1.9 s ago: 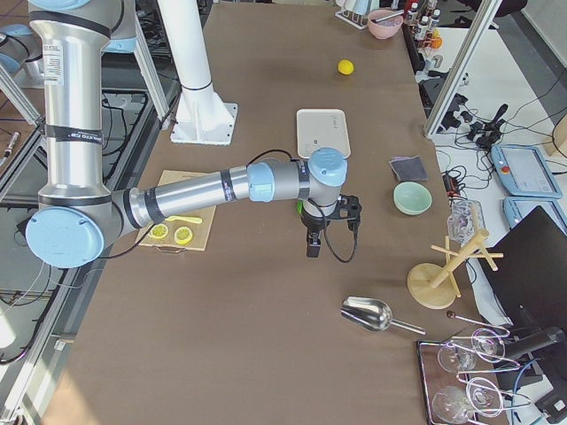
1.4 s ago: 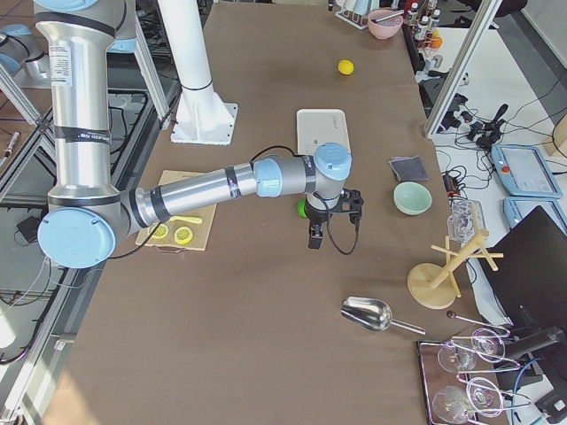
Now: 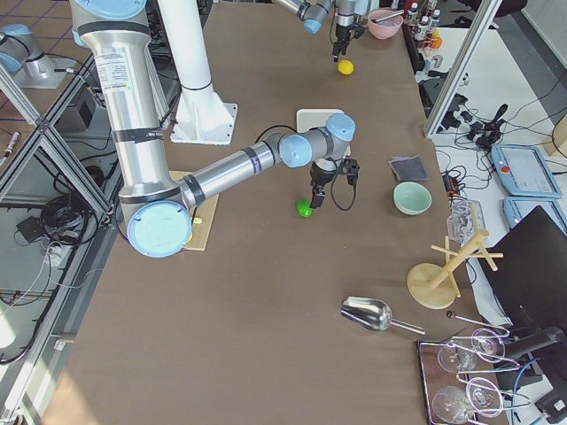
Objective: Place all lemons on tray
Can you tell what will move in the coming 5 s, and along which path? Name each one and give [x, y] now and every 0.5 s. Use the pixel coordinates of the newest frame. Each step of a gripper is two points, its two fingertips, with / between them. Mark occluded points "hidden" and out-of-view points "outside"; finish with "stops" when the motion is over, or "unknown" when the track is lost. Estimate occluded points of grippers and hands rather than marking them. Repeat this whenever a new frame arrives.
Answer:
yellow lemon: [346, 67] [346, 67] [346, 67] [346, 68] [346, 68] [340, 75] [331, 85] [327, 98] [325, 107] [324, 110] [323, 112]
robot's left gripper: [340, 51]/[333, 58] [341, 56]/[333, 63] [345, 58]/[337, 66] [347, 58]/[338, 66] [343, 63]/[337, 69] [342, 64]/[338, 70] [326, 80]/[326, 85] [317, 99]/[320, 103] [317, 108]/[322, 112] [315, 107]/[322, 113] [328, 89]/[335, 93]

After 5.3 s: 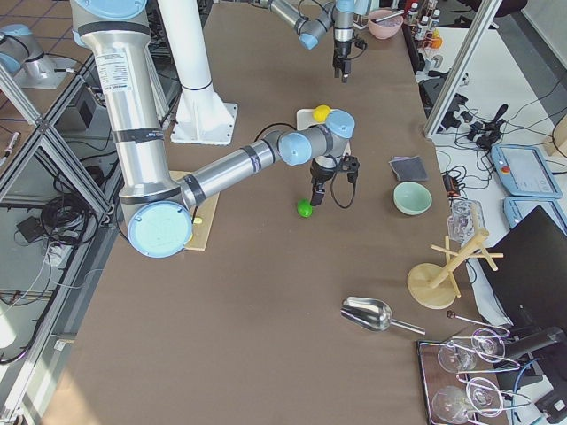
green lemon: [305, 208] [305, 208] [305, 208] [305, 208] [305, 208] [305, 208] [305, 208] [305, 207] [305, 206] [305, 187] [305, 165]
robot's left gripper: [334, 74]/[341, 79] [343, 51]/[345, 58] [348, 37]/[347, 45] stops
robot's right gripper: [313, 184]/[312, 204] [311, 183]/[310, 202] [312, 188]/[299, 202] [316, 192]/[299, 204] [319, 197]/[300, 209] [317, 199]/[297, 209] [311, 198]/[292, 209] [310, 202]/[291, 212] [308, 204]/[296, 211] [314, 181]/[303, 188] [310, 152]/[303, 161]

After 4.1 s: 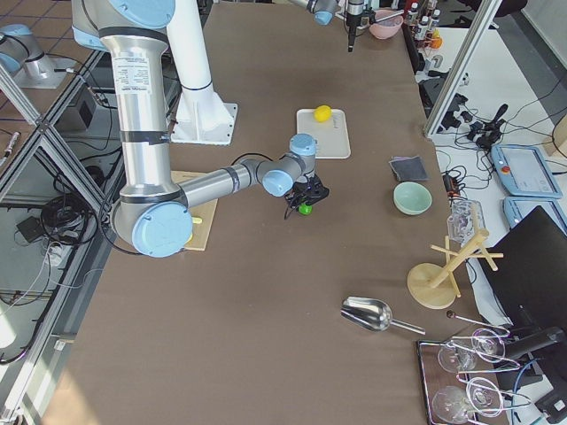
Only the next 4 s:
green lemon: [305, 206] [305, 184] [305, 162] [306, 147] stops
robot's left gripper: [347, 39]/[346, 47] [347, 39]/[346, 48] [347, 39]/[346, 48] [347, 39]/[346, 47] [347, 39]/[346, 47] [349, 35]/[348, 43] [351, 9]/[350, 17] outside outside
robot's right gripper: [309, 203]/[297, 209] [314, 177]/[303, 185] [309, 150]/[302, 159] [306, 142]/[302, 152] [311, 143]/[306, 155] [327, 146]/[320, 162] [347, 177]/[343, 198] [338, 232]/[339, 260] [319, 268]/[323, 301]

